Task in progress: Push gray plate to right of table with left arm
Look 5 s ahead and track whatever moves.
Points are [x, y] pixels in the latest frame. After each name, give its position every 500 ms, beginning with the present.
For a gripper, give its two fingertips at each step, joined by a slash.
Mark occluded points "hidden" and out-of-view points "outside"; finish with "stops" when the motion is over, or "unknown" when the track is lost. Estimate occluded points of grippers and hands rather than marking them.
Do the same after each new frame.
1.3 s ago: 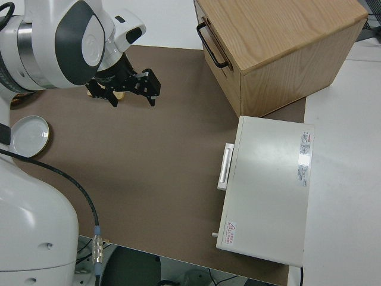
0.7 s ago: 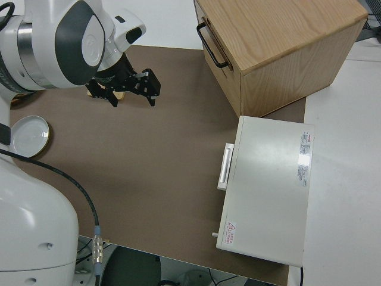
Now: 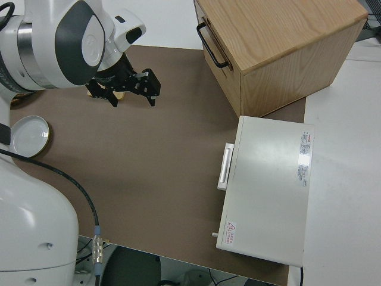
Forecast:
gray plate: [29, 136] [29, 136] [29, 136] [29, 136] [28, 137] [28, 138] [36, 138] [58, 141] [89, 147] [120, 154] [130, 156]
left gripper: outside [2, 136]/[8, 145] [6, 137]/[10, 145] [12, 139]/[13, 144] [14, 140]/[14, 143] [14, 139]/[14, 143] [21, 139]/[21, 143] [44, 143]/[43, 147] [74, 149]/[73, 155] [105, 155]/[103, 163] [109, 153]/[101, 161]

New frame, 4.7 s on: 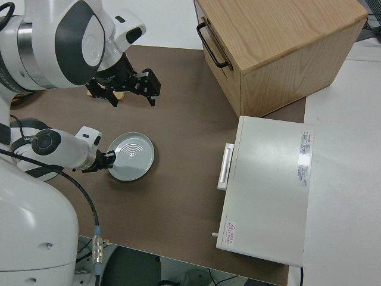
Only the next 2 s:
left gripper: [115, 157]/[113, 166] [105, 151]/[95, 158] [96, 145]/[76, 150] [88, 141]/[61, 144] outside

